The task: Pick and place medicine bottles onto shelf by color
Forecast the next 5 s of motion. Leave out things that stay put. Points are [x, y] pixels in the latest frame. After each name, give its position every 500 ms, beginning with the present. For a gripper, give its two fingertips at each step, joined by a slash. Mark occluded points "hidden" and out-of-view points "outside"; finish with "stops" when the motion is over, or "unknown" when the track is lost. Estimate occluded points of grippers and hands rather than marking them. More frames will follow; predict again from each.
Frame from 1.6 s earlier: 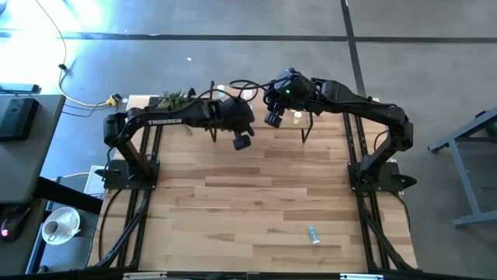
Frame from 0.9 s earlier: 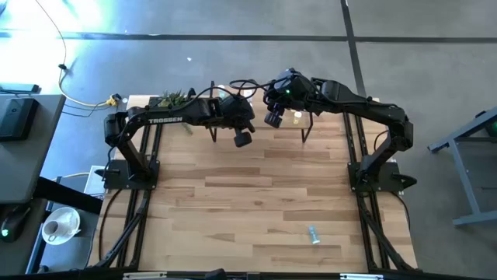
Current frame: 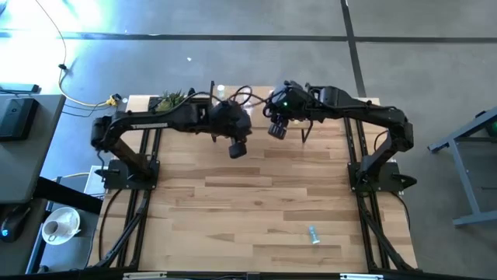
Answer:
robot's left gripper: [251, 132]/[251, 132] [236, 146]/[236, 146] [224, 157]/[224, 157] [223, 158]/[223, 158] [223, 158]/[223, 158] [223, 155]/[222, 160] [222, 155]/[223, 160] [222, 155]/[222, 160] [222, 155]/[222, 160] [222, 155]/[222, 161] [222, 161]/[222, 166]
robot's right gripper: [269, 114]/[272, 107] [281, 130]/[284, 123] [296, 160]/[300, 153] [309, 194]/[315, 188] [309, 212]/[316, 208] [307, 227]/[316, 222] [308, 234]/[316, 230] [309, 236]/[317, 232] [308, 231]/[311, 229] [298, 226]/[301, 224] [279, 222]/[281, 219]

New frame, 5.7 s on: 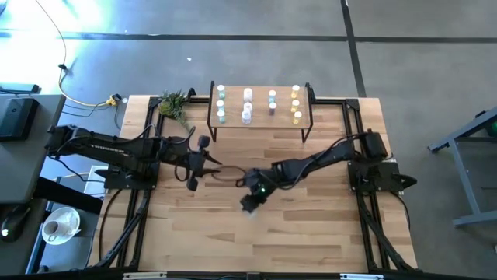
light blue bottle with white cap: [252, 212] [236, 194] [225, 187] [224, 185] [222, 183] [223, 185] stops
robot's left gripper: [223, 165]/[221, 170] [218, 174]/[216, 179] [217, 178]/[215, 182] [221, 171]/[220, 174] [212, 176]/[212, 178] [215, 175]/[216, 177] [220, 179]/[220, 181] [219, 175]/[220, 177] [221, 175]/[221, 177] stops
robot's right gripper: [245, 210]/[247, 208] [232, 192]/[234, 192] [223, 183]/[224, 184] stops

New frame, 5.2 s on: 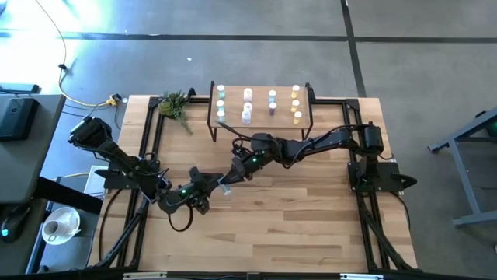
robot's left gripper: [224, 175]/[224, 179] [224, 177]/[224, 180] [224, 178]/[224, 180] [224, 177]/[224, 179] [222, 175]/[223, 177] [222, 173]/[222, 176] [223, 176]/[224, 180] [224, 178]/[226, 183] [224, 178]/[226, 183] [226, 182]/[227, 187] [227, 186]/[228, 191]
robot's right gripper: [222, 183]/[223, 184] [222, 184]/[223, 185] [222, 184]/[223, 185] [221, 182]/[222, 182] [222, 179]/[224, 180] [225, 178]/[227, 179] [224, 166]/[225, 166] [227, 157]/[225, 155] [233, 159]/[227, 155] [241, 183]/[232, 177] [236, 183]/[228, 176]

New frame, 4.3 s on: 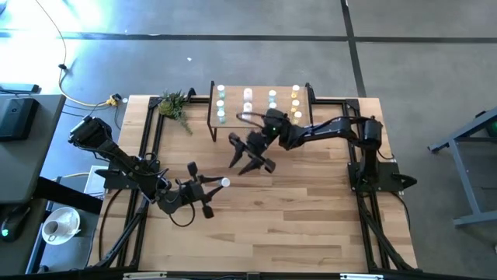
light blue bottle with white cap: [224, 183] [225, 187] [226, 187] [226, 188] [227, 188] [227, 188] [227, 188] [229, 182] [240, 150] [272, 114] [279, 117]
robot's left gripper: [224, 179]/[226, 184] [226, 185]/[228, 190] [227, 186]/[228, 192] [228, 187]/[229, 192] [228, 186]/[229, 191] [228, 186]/[229, 192] [228, 185]/[229, 192] [227, 183]/[229, 195] [218, 171]/[220, 184] [218, 166]/[217, 179] [218, 168]/[217, 181]
robot's right gripper: [239, 174]/[231, 168] [236, 183]/[229, 177] [235, 188]/[227, 181] [229, 197]/[222, 189] [227, 195]/[221, 187] [227, 195]/[221, 188] [226, 194]/[222, 189] [227, 190]/[223, 185] [235, 157]/[234, 151] [264, 119]/[265, 113] [278, 118]/[280, 113]

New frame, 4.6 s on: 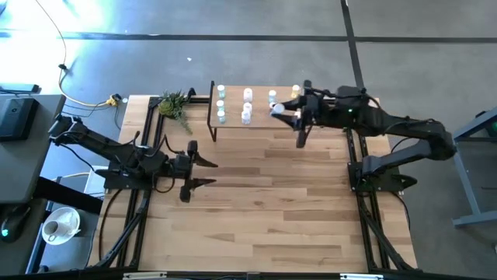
light blue bottle with white cap: [277, 110] [279, 119] [282, 127] [281, 134] [266, 128] [269, 125] [271, 124] [271, 121] stops
robot's right gripper: [270, 114]/[271, 108] [278, 120]/[279, 114] [278, 132]/[280, 127] [277, 139]/[278, 134] [262, 130]/[264, 126] [265, 124]/[269, 121] [266, 123]/[270, 120] [267, 119]/[271, 117] stops

